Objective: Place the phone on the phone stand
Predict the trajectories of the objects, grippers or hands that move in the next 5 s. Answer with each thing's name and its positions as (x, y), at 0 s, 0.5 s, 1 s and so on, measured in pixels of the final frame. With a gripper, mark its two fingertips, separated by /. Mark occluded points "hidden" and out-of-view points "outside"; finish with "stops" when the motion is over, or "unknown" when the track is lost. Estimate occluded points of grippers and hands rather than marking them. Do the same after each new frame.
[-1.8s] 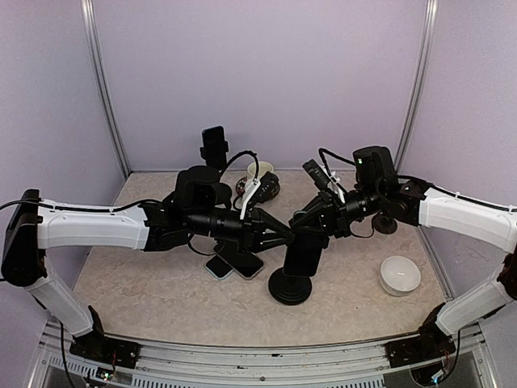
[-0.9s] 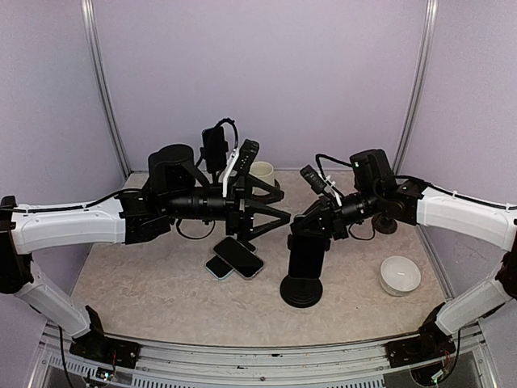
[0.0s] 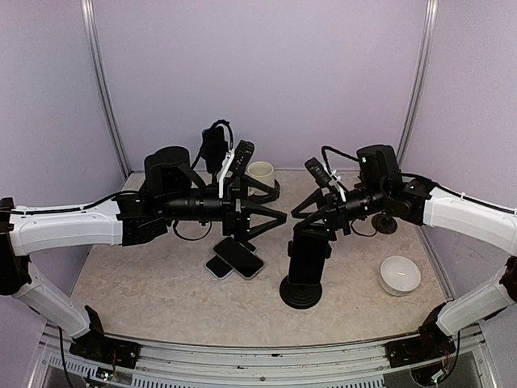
black phone with dark teal edge: (309, 254) (309, 254) (309, 254) (309, 254) (309, 254) (309, 254) (309, 254) (309, 254) (307, 252) (300, 238) (275, 211)
black round-base phone stand: (305, 273) (305, 273) (305, 273) (305, 273) (305, 273) (305, 273) (305, 273) (305, 273) (303, 272) (296, 261) (274, 235)
left gripper: (279, 195)/(287, 217) (281, 200)/(289, 223) (283, 206)/(291, 228) (287, 213)/(294, 235) (290, 220)/(296, 241) (296, 222)/(301, 241) (305, 221)/(307, 232) (308, 226)/(307, 230) (306, 222)/(306, 227) (298, 207)/(297, 211) (270, 181)/(269, 185)
right gripper: (292, 213)/(295, 228) (296, 205)/(296, 225) (300, 198)/(298, 222) (310, 193)/(304, 216) (319, 188)/(310, 209) (327, 183)/(315, 204) (329, 182)/(317, 204) (329, 183)/(317, 206) (330, 183)/(318, 206) stops

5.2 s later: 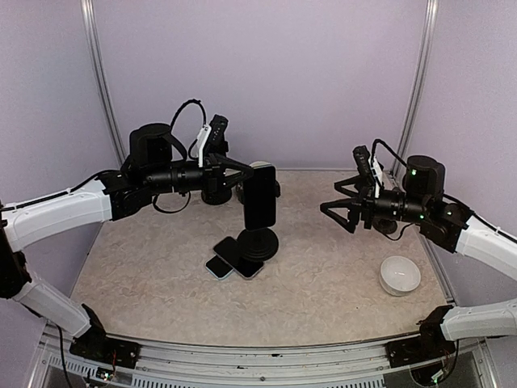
black phone with dark teal edge: (259, 198) (225, 176) (207, 168) (192, 171) (186, 172) stops
black round-base phone stand: (259, 221) (227, 201) (208, 193) (193, 196) (189, 194) stops
left gripper: (254, 170)/(253, 174) (218, 151)/(218, 154) (201, 144)/(200, 147) (185, 149)/(185, 151) (179, 148)/(179, 151) (179, 145)/(179, 149) (172, 132)/(176, 134) (174, 120)/(191, 123) (186, 138)/(209, 144) (192, 155)/(215, 161) (192, 160)/(214, 165)
right gripper: (334, 185)/(320, 207) (338, 188)/(325, 212) (343, 189)/(328, 213) (342, 190)/(327, 214) (341, 192)/(326, 215) (342, 192)/(327, 216) (343, 193)/(327, 217) (336, 197)/(322, 219) (319, 212)/(305, 234) (289, 238)/(277, 257) (259, 260)/(248, 273)

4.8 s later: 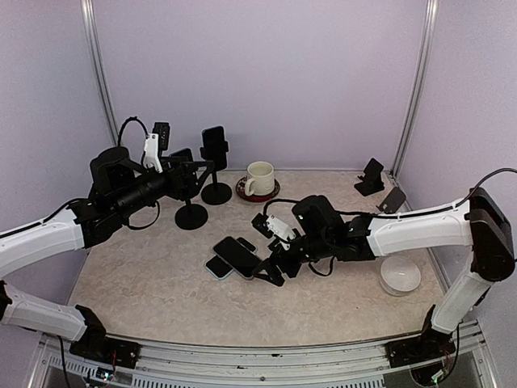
black phone with silver edge: (238, 257) (238, 257) (238, 257) (238, 256) (238, 257) (238, 257) (238, 257) (238, 257) (241, 249) (245, 243) (250, 231)
left gripper: (191, 159)/(214, 165) (192, 162)/(215, 167) (192, 163)/(215, 167) (192, 163)/(215, 168) (192, 165)/(214, 170) (192, 166)/(213, 171) (191, 166)/(212, 171) (192, 166)/(213, 171) (193, 167)/(214, 171) (195, 168)/(216, 173) (197, 170)/(218, 173)
right gripper: (263, 260)/(253, 273) (252, 260)/(240, 274) (250, 265)/(238, 280) (250, 264)/(238, 279) (249, 264)/(238, 277) (249, 265)/(239, 277) (246, 268)/(242, 277) (246, 269)/(243, 276) (248, 260)/(246, 266) (251, 253)/(249, 261) (257, 243)/(254, 251)

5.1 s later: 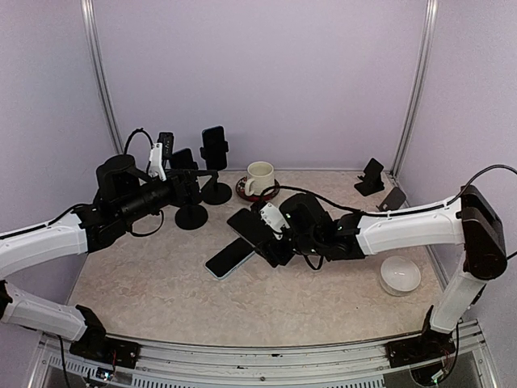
black phone with silver edge: (251, 230) (261, 217) (268, 198) (273, 192) (271, 190) (266, 186) (264, 181) (267, 180) (269, 189) (279, 220) (284, 246)
left gripper: (197, 170)/(218, 173) (205, 173)/(223, 176) (231, 185)/(240, 187) (253, 192)/(258, 195) (267, 196)/(271, 199) (271, 197)/(273, 200) (271, 198)/(272, 201) (272, 199)/(274, 203) (271, 210)/(272, 214) (275, 243)/(276, 247) (276, 267)/(276, 271)
right gripper: (258, 241)/(254, 249) (267, 230)/(263, 240) (273, 213)/(270, 223) (277, 207)/(273, 217) (276, 206)/(271, 216) (273, 204)/(266, 214) (273, 202)/(264, 214) (283, 201)/(263, 216) (300, 192)/(283, 215) (300, 198)/(289, 224) (294, 210)/(291, 230)

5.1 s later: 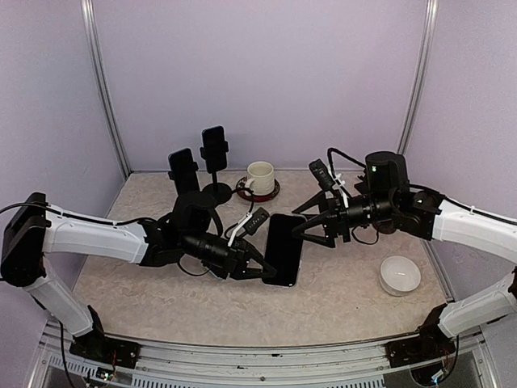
black phone with silver edge: (284, 250) (285, 258) (288, 254) (310, 219) (346, 193) (368, 174) (370, 161) (368, 160) (369, 157) (371, 159) (372, 164)
left gripper: (276, 271)/(275, 275) (277, 278)/(277, 283) (274, 259)/(281, 276) (272, 240)/(280, 260) (271, 240)/(280, 260) (270, 242)/(279, 262) (269, 242)/(278, 261) (261, 237)/(272, 255) (261, 229)/(272, 246) (266, 227)/(278, 243) (272, 229)/(285, 243)
right gripper: (292, 212)/(292, 231) (292, 222)/(290, 233) (296, 221)/(293, 229) (318, 195)/(315, 199) (358, 171)/(356, 175) (378, 154)/(377, 158) (377, 141)/(376, 145) (375, 141)/(374, 145) (377, 139)/(376, 143) (379, 141)/(378, 145) (381, 146)/(380, 149)

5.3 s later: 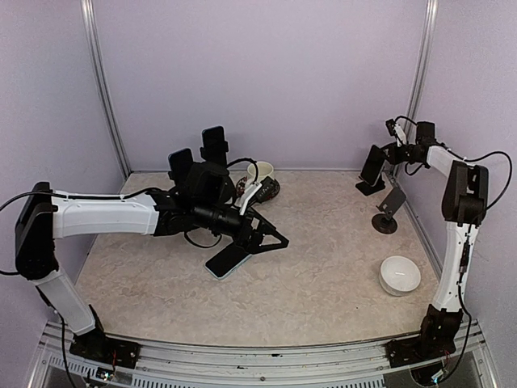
left gripper: (275, 230)/(288, 243) (276, 230)/(290, 243) (276, 230)/(289, 243) (277, 228)/(290, 242) (276, 230)/(288, 244) (265, 239)/(278, 250) (254, 248)/(266, 256) (248, 247)/(256, 258) (237, 247)/(247, 259) (229, 249)/(238, 261) (225, 251)/(234, 264)
right gripper: (382, 148)/(381, 151) (381, 146)/(380, 150) (380, 146)/(380, 150) (379, 145)/(374, 151) (387, 136)/(383, 143) (364, 150)/(358, 156) (339, 165)/(333, 169) (318, 186)/(312, 190) (309, 193)/(302, 196) (306, 197)/(299, 200) (304, 199)/(296, 202)

